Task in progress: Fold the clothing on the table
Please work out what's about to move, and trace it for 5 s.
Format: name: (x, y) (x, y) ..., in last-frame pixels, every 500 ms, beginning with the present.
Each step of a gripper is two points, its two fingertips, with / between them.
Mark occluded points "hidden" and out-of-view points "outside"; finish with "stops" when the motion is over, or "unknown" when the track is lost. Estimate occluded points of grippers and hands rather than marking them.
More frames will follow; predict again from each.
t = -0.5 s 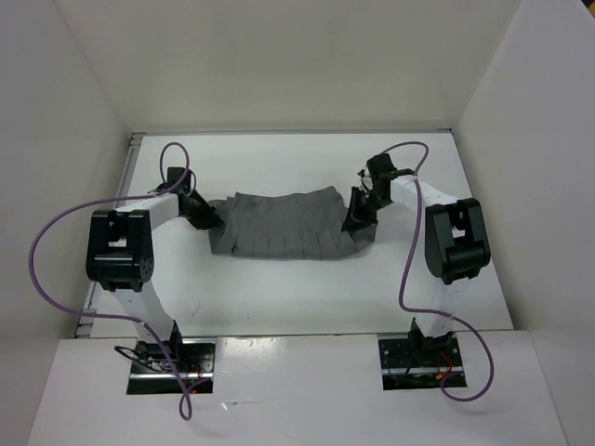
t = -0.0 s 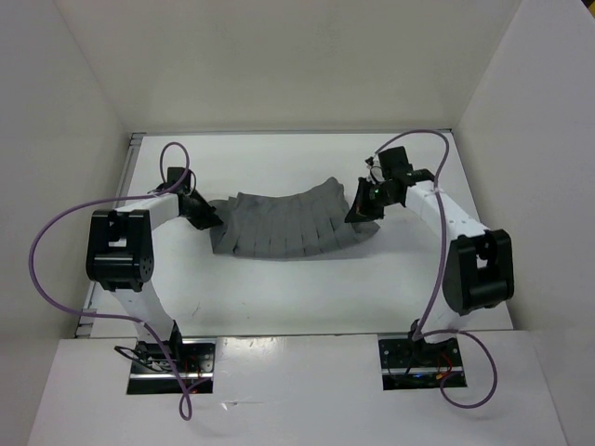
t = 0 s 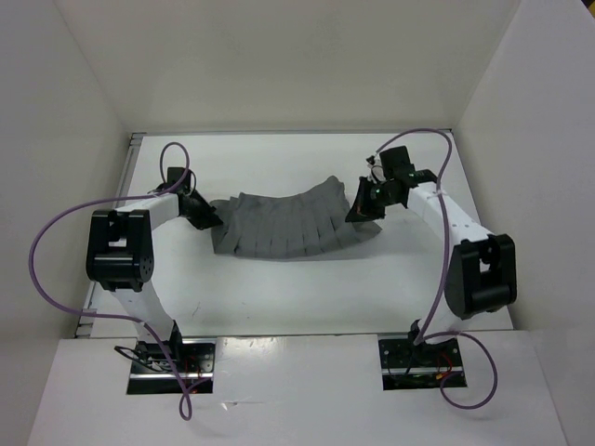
gray pleated skirt: (292, 224) (296, 238) (299, 252) (303, 266) (295, 245) (287, 224) (286, 223) (286, 223) (271, 226) (274, 227) (278, 229)
robot's left gripper: (221, 222)/(221, 222) (221, 223)/(221, 223) (220, 224)/(223, 221) (229, 186)/(233, 182) (230, 193)/(235, 188) (229, 201)/(236, 195) (239, 215)/(249, 207) (245, 219)/(255, 210) (253, 230)/(263, 222) (275, 217)/(279, 215) (278, 243)/(278, 243)
robot's right gripper: (346, 220)/(346, 220) (353, 264)/(353, 264) (358, 271)/(366, 273) (355, 284)/(363, 287) (347, 263)/(355, 265) (341, 195)/(349, 197) (359, 210)/(384, 221) (352, 212)/(372, 225) (330, 229)/(330, 229) (336, 232)/(336, 232) (337, 232)/(337, 232)

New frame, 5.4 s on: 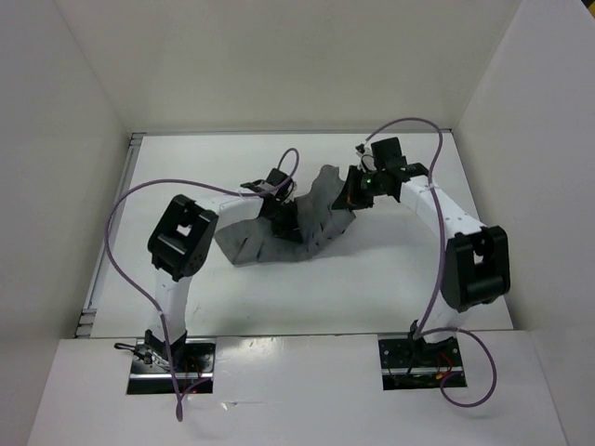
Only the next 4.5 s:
gray pleated skirt: (287, 225) (302, 219) (299, 218) (302, 219) (302, 220) (292, 222) (289, 222) (289, 221) (288, 218) (287, 216)
robot's left gripper: (301, 242)/(301, 242) (296, 231)/(306, 228) (238, 221)/(238, 221) (260, 230)/(261, 230) (268, 237)/(268, 237) (235, 213)/(242, 209) (271, 220)/(274, 219) (265, 238)/(266, 237) (240, 208)/(259, 199) (222, 269)/(234, 256)
robot's right gripper: (334, 208)/(334, 208) (330, 210)/(330, 210) (333, 211)/(333, 211) (322, 203)/(322, 203) (288, 212)/(288, 212) (264, 195)/(275, 196) (305, 194)/(317, 197) (310, 207)/(322, 210) (326, 194)/(343, 197) (347, 225)/(365, 232)

